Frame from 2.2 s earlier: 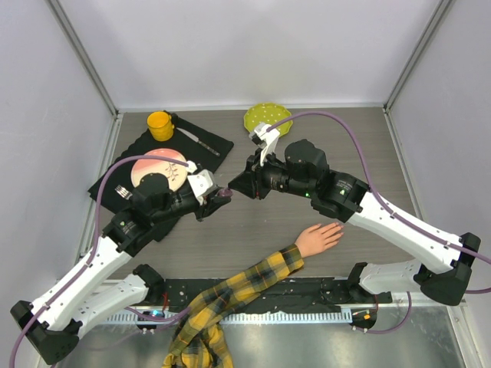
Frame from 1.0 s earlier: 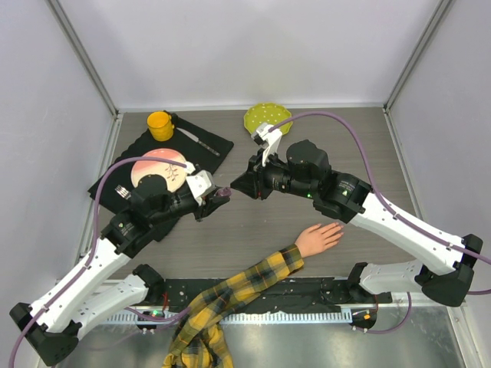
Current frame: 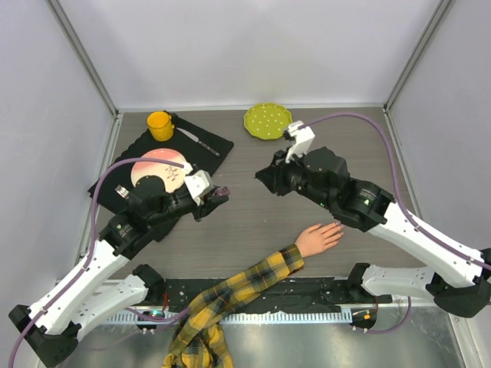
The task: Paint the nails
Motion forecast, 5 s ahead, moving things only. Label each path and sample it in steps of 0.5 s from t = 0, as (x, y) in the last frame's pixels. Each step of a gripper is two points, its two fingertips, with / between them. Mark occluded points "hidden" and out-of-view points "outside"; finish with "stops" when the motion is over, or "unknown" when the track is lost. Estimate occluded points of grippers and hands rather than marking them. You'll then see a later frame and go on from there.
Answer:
purple nail polish bottle: (222, 192) (240, 181) (255, 173) (261, 169) stops
robot's left gripper: (225, 191)/(228, 197) (244, 186)/(246, 192) (260, 173)/(262, 179) (264, 171)/(267, 176) stops
robot's right gripper: (260, 172)/(263, 170) (334, 207)/(338, 208) (364, 221)/(367, 224) (355, 220)/(358, 222) (348, 225)/(351, 228) stops

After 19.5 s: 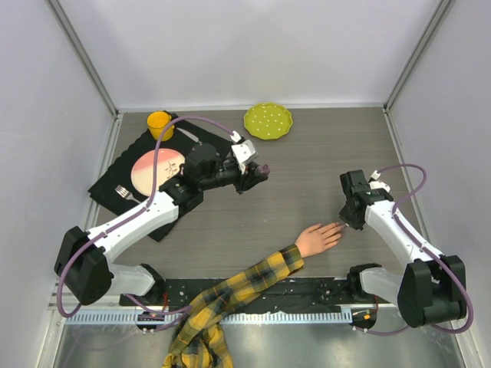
purple nail polish bottle: (262, 169) (262, 169) (262, 169) (262, 169) (262, 169) (262, 169) (262, 169) (262, 170) (259, 173) (245, 188) (242, 191)
white nail polish brush cap: (345, 225) (345, 225) (345, 227) (346, 228) (348, 230) (346, 228) (345, 227) hidden (321, 163) (278, 163) (256, 174)
robot's left gripper: (265, 171)/(268, 176) (265, 171)/(268, 176) (265, 171)/(268, 176) (265, 171)/(268, 176) (265, 171)/(268, 176) (265, 171)/(268, 176) (265, 171)/(268, 176) (265, 171)/(268, 176) (264, 173)/(267, 178) (247, 190)/(250, 195) (245, 192)/(248, 197)
robot's right gripper: (349, 222)/(352, 225) (348, 223)/(351, 225) (348, 225)/(351, 227) (349, 228)/(352, 230) (352, 229)/(355, 231) (348, 227)/(352, 229) (347, 226)/(350, 228) (354, 223)/(357, 225) (329, 167)/(333, 168) (271, 162)/(274, 160) (256, 170)/(258, 167)

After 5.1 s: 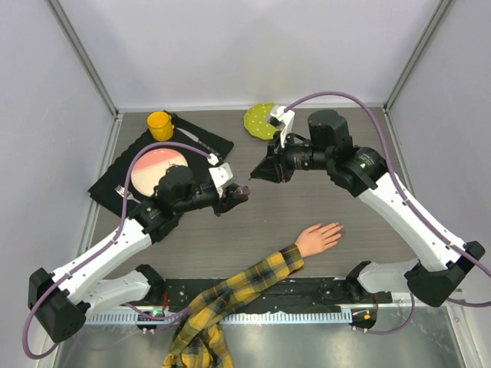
white nail polish brush cap: (253, 176) (250, 182) (249, 182) (247, 184) (244, 186) (240, 188) (239, 187) (240, 184) (241, 184) (243, 184) (245, 184)
robot's right gripper: (253, 172)/(255, 170) (250, 179)/(252, 176) (249, 180)/(251, 177) (248, 182)/(250, 179) (244, 185)/(245, 183) (238, 190)/(240, 187) (237, 187)/(240, 184) (234, 181)/(241, 176) (234, 181)/(248, 171) (243, 182)/(249, 171) (245, 189)/(247, 180)

